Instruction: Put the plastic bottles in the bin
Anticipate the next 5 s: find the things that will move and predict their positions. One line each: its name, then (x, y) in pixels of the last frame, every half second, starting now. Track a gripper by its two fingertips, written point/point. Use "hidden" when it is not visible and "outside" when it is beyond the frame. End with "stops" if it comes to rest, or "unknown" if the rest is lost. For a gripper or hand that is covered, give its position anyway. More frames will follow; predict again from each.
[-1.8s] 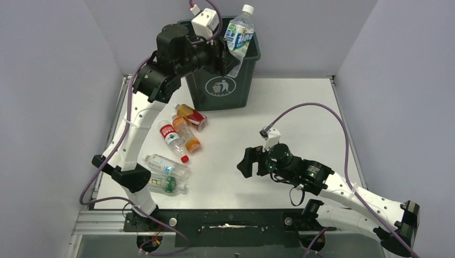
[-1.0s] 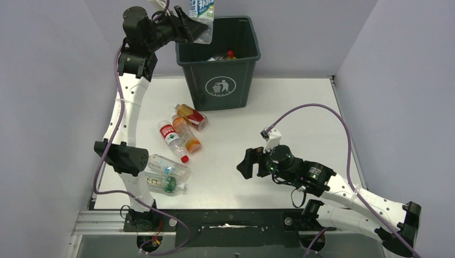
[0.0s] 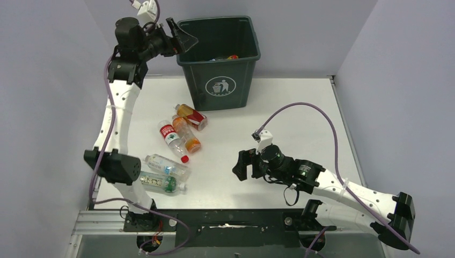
clear bottle with white cap: (168, 167) (168, 167) (168, 167) (168, 167) (168, 167) (169, 167) (169, 167) (169, 167) (170, 163) (168, 146) (169, 122)
robot's left gripper: (182, 42)/(196, 39) (173, 99)/(188, 93) (164, 123)/(180, 113) (150, 133)/(166, 117) (153, 156)/(165, 138) (159, 168)/(169, 149) (159, 172)/(169, 154) (160, 172)/(169, 156) (162, 168)/(167, 158) (160, 152)/(165, 141) (160, 123)/(165, 112)
robot's right gripper: (233, 170)/(252, 163) (213, 170)/(231, 160) (198, 173)/(214, 161) (200, 175)/(216, 163) (202, 177)/(218, 166) (203, 178)/(219, 167) stops

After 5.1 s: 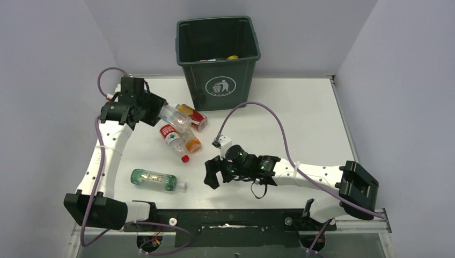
clear bottle with white cap: (169, 115) (172, 76) (176, 40) (192, 21) (203, 51) (193, 51) stops
green tea bottle: (156, 180) (156, 180) (156, 180) (156, 180) (156, 180) (156, 180) (156, 180) (156, 180) (156, 180) (160, 179) (170, 173)
robot's left gripper: (161, 116)/(165, 104) (162, 77)/(167, 65) (168, 38)/(172, 28) (182, 17)/(191, 8) (189, 23)/(202, 16) (164, 41)/(178, 33) (164, 86)/(177, 76) (161, 93)/(175, 84) (162, 95)/(176, 86) (163, 97)/(176, 87) (166, 98)/(179, 88)
robot's right gripper: (205, 181)/(221, 170) (206, 182)/(223, 171) (207, 183)/(224, 172) (209, 184)/(226, 172) (210, 184)/(227, 173) (202, 183)/(218, 170) (186, 185)/(197, 170) (180, 190)/(188, 175) (179, 191)/(185, 179) (180, 188)/(183, 183) (195, 186)/(198, 181)

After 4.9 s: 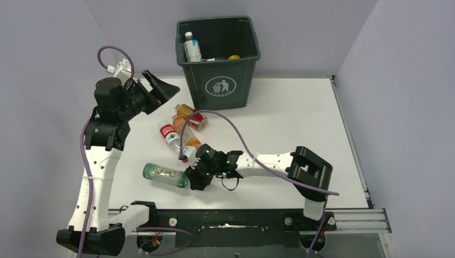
green tea bottle: (168, 176) (185, 157) (218, 123) (221, 109) (219, 101) (217, 95) (219, 75) (220, 55) (222, 31) (216, 29) (219, 36)
robot's left gripper: (165, 97)/(178, 88) (170, 93)/(181, 84) (181, 86)/(187, 75) (196, 95)/(200, 84) (212, 104)/(218, 93) (216, 103)/(221, 96) (218, 90)/(224, 84) (215, 59)/(220, 53) (219, 27)/(225, 22) (215, 26)/(220, 20) (212, 29)/(220, 21)
robot's right gripper: (192, 187)/(195, 182) (210, 175)/(214, 169) (235, 149)/(241, 145) (238, 137)/(244, 133) (234, 131)/(240, 127) (232, 133)/(239, 129) (232, 134)/(253, 122) (248, 139)/(269, 130) (246, 145)/(267, 137) (236, 151)/(256, 141) (231, 152)/(251, 142)

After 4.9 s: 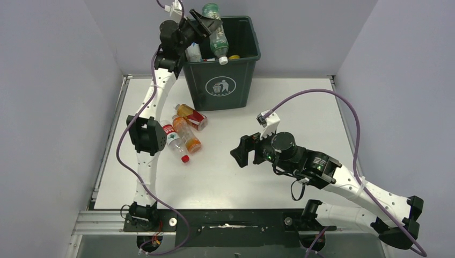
green tea bottle: (217, 33) (232, 52) (230, 55) stops
clear bottle with red label and cap: (173, 140) (173, 140) (173, 140) (173, 140) (173, 140) (173, 141) (173, 141) (172, 142) (172, 143) (172, 116) (174, 83)
robot's left gripper: (213, 28)/(220, 21) (208, 38)/(218, 30) (191, 41)/(204, 33) (167, 84)/(182, 75) (158, 124)/(174, 110) (157, 138)/(171, 124) (157, 144)/(170, 131) (160, 145)/(173, 134) (163, 144)/(172, 137) (162, 119)/(171, 111) (164, 82)/(173, 72)
robot's right gripper: (231, 152)/(251, 142) (229, 152)/(249, 143) (225, 156)/(244, 146) (219, 159)/(238, 150) (217, 162)/(236, 153) (217, 162)/(236, 153) (218, 162)/(237, 153) stops

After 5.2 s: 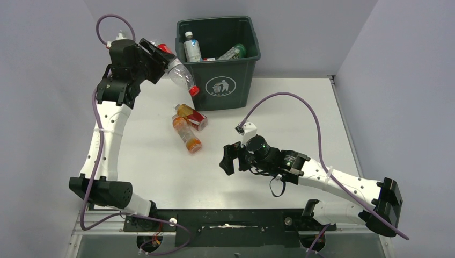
clear bottle with red label and cap: (176, 68) (192, 35) (201, 31) (209, 34) (205, 36) (208, 39) (232, 47) (238, 56) stops
robot's left gripper: (166, 68)/(173, 57) (180, 32)/(185, 22) (201, 21)/(206, 12) (202, 22)/(210, 9) (189, 14)/(197, 1) (198, 32)/(209, 22) (201, 41)/(217, 37) (160, 44)/(178, 38) (167, 107)/(182, 97) (167, 127)/(182, 116) (173, 138)/(188, 127)
robot's right gripper: (220, 164)/(239, 155) (222, 163)/(242, 155) (229, 163)/(248, 156) (229, 165)/(249, 158) (227, 167)/(246, 160) (225, 168)/(244, 161) (224, 169)/(243, 161) (221, 170)/(240, 163) stops

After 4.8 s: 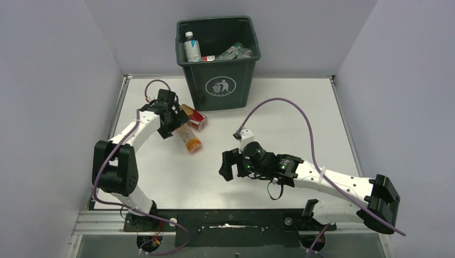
orange drink bottle: (186, 133) (185, 133) (181, 133) (177, 113) (170, 69) (174, 38) (186, 24) (209, 33) (216, 53) (211, 55) (211, 56)
robot's left gripper: (172, 134)/(186, 124) (172, 138)/(187, 128) (175, 136)/(185, 130) (169, 117)/(179, 110) (164, 74)/(174, 66) (170, 44)/(178, 35) (181, 25)/(186, 17) (200, 30)/(210, 20) (194, 31)/(207, 22) (140, 35)/(154, 22) (154, 87)/(169, 74)

